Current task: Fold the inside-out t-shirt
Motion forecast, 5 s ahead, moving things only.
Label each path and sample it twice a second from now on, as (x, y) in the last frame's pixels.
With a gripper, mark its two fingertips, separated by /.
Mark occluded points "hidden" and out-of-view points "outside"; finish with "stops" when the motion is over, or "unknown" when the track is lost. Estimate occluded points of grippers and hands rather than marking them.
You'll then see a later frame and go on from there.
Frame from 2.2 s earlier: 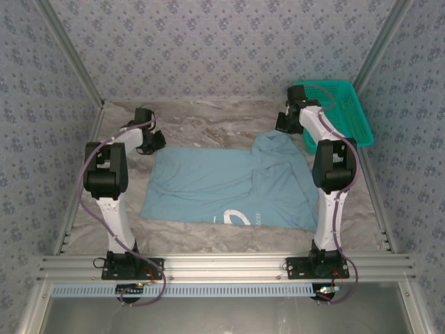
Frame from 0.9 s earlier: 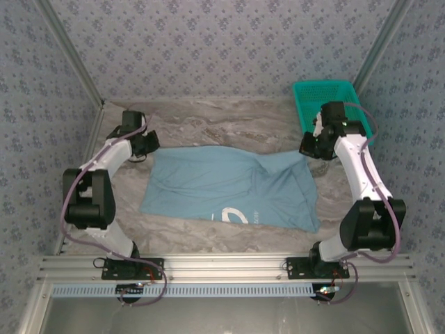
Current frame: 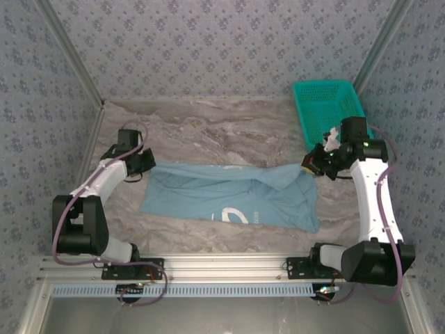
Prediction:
robot's left gripper: (149, 163)/(149, 163) (151, 178)/(151, 178) (146, 181)/(154, 177) (146, 174)/(158, 167) (148, 172)/(159, 166) (148, 173)/(159, 167) (150, 173)/(162, 167) (185, 172)/(197, 170) (183, 172)/(196, 170) (180, 174)/(192, 172) (177, 174)/(191, 172)
robot's right gripper: (302, 166)/(302, 166) (300, 192)/(300, 193) (306, 197)/(315, 200) (270, 200)/(280, 200) (273, 206)/(276, 206) (266, 207)/(267, 207) (264, 202)/(274, 201) (299, 192)/(310, 197) (301, 188)/(305, 189) (307, 177)/(310, 178) (302, 178)/(315, 182)

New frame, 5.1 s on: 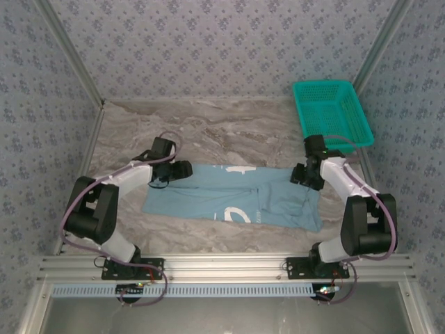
light blue t-shirt: (233, 195) (229, 191) (225, 188) (220, 184) (219, 184) (218, 184) (219, 185) (234, 188) (253, 188) (263, 188) (253, 191)
robot's left gripper: (175, 175)/(188, 171) (156, 177)/(169, 171) (152, 176)/(164, 168) (152, 175)/(165, 167) (153, 174)/(165, 166) (152, 174)/(165, 167) (152, 176)/(164, 169) (154, 180)/(167, 173) (169, 184)/(181, 179) (192, 191)/(204, 188) (192, 190)/(204, 188)
robot's right gripper: (295, 181)/(308, 185) (268, 174)/(278, 176) (277, 166)/(298, 169) (279, 175)/(301, 179) (277, 177)/(292, 178) (278, 176)/(284, 177) (276, 178)/(277, 178) (300, 181)/(301, 182) (318, 173)/(319, 173) (322, 159)/(323, 159) (274, 158)/(275, 158)

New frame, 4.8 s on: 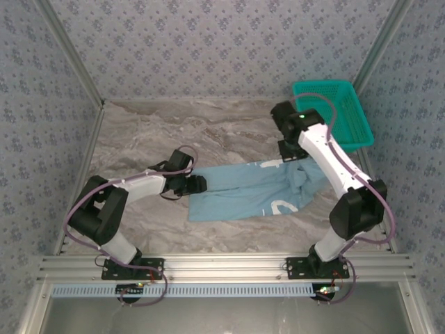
light blue t-shirt: (261, 189) (240, 193) (231, 194) (230, 194) (228, 194) (228, 193) (228, 193) stops
robot's left gripper: (192, 191)/(204, 188) (191, 190)/(203, 187) (188, 189)/(200, 185) (166, 189)/(179, 182) (167, 184)/(180, 177) (194, 172)/(205, 169) (200, 170)/(202, 170) (199, 163)/(199, 163) (196, 157)/(196, 157) (183, 158)/(195, 154) (186, 202)/(199, 200)
robot's right gripper: (298, 156)/(299, 156) (238, 167)/(239, 167) (224, 172)/(225, 171) (196, 184)/(201, 183) (201, 186)/(214, 181) (215, 188)/(227, 186) (214, 189)/(216, 189) (203, 208)/(204, 208) (194, 214)/(196, 212) (214, 200)/(220, 196) (240, 194)/(249, 193)

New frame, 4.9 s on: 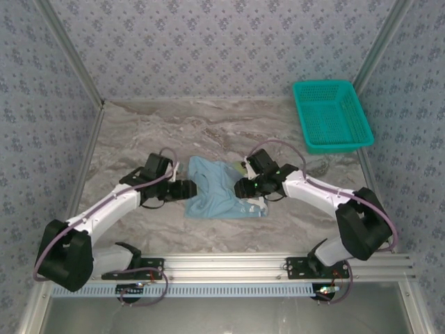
light blue t-shirt: (226, 190) (228, 191) (229, 191) (228, 191) (228, 192) (227, 191) (226, 190) (225, 188) (217, 185) (216, 185) (219, 188)
robot's left gripper: (182, 194)/(195, 192) (193, 211)/(195, 211) (187, 213)/(187, 213) (180, 198)/(193, 195) (190, 165)/(198, 163) (188, 159)/(188, 159) (178, 161)/(189, 157) (192, 175)/(202, 173) (201, 162)/(211, 160) (201, 141)/(213, 140) (189, 177)/(201, 174)
robot's right gripper: (237, 192)/(246, 191) (251, 201)/(259, 200) (256, 200)/(265, 200) (249, 182)/(259, 180) (248, 166)/(257, 166) (254, 168)/(261, 169) (252, 162)/(261, 162) (250, 179)/(259, 178) (247, 197)/(256, 197) (230, 182)/(240, 182) (236, 185)/(245, 185)

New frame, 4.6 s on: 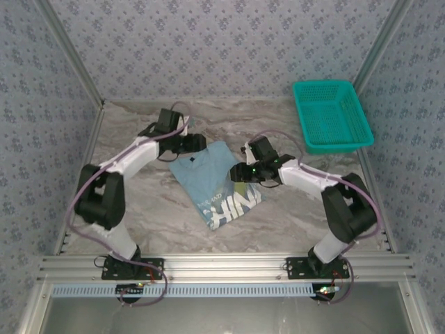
light blue t-shirt: (216, 185) (220, 189) (223, 192) (223, 192) (223, 192) (223, 193) (222, 191) (222, 187) (224, 182) stops
robot's left gripper: (194, 147)/(205, 145) (190, 179)/(202, 176) (202, 165)/(214, 164) (185, 156)/(199, 152) (192, 162)/(203, 158) (196, 162)/(202, 159) (202, 162)/(203, 162) (199, 145)/(199, 145) (195, 100)/(196, 100) (212, 175)/(212, 175) (205, 174)/(205, 174)
robot's right gripper: (232, 176)/(241, 177) (237, 188)/(246, 188) (242, 186)/(253, 187) (242, 157)/(257, 159) (240, 159)/(253, 161) (231, 159)/(241, 160) (228, 160)/(232, 162) (232, 142)/(234, 142) (234, 96)/(235, 96) (241, 178)/(243, 177) (241, 168)/(243, 168)

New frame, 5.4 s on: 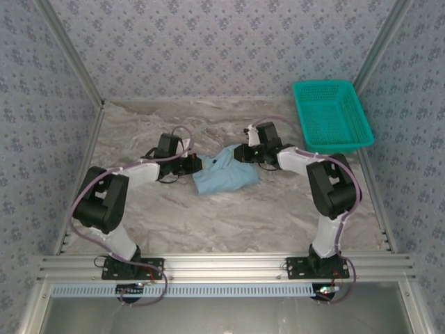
light blue t-shirt: (225, 171) (225, 164) (226, 164) (227, 163) (228, 163) (228, 163) (216, 161) (185, 155) (174, 149) (164, 140) (152, 130)
robot's left gripper: (202, 165)/(202, 165) (195, 159)/(200, 158) (193, 148)/(201, 146) (199, 155)/(209, 154) (201, 175)/(210, 175) (192, 160)/(203, 156) (193, 161)/(201, 157) (148, 149)/(162, 144) (172, 158)/(185, 156) (148, 146)/(160, 141) (143, 132)/(155, 125)
robot's right gripper: (234, 154)/(236, 154) (235, 151)/(240, 152) (244, 141)/(254, 143) (231, 151)/(241, 151) (236, 156)/(245, 157) (248, 152)/(259, 153) (237, 165)/(244, 166) (210, 154)/(219, 156) (234, 155)/(244, 157) (235, 156)/(245, 158) (243, 154)/(256, 155)

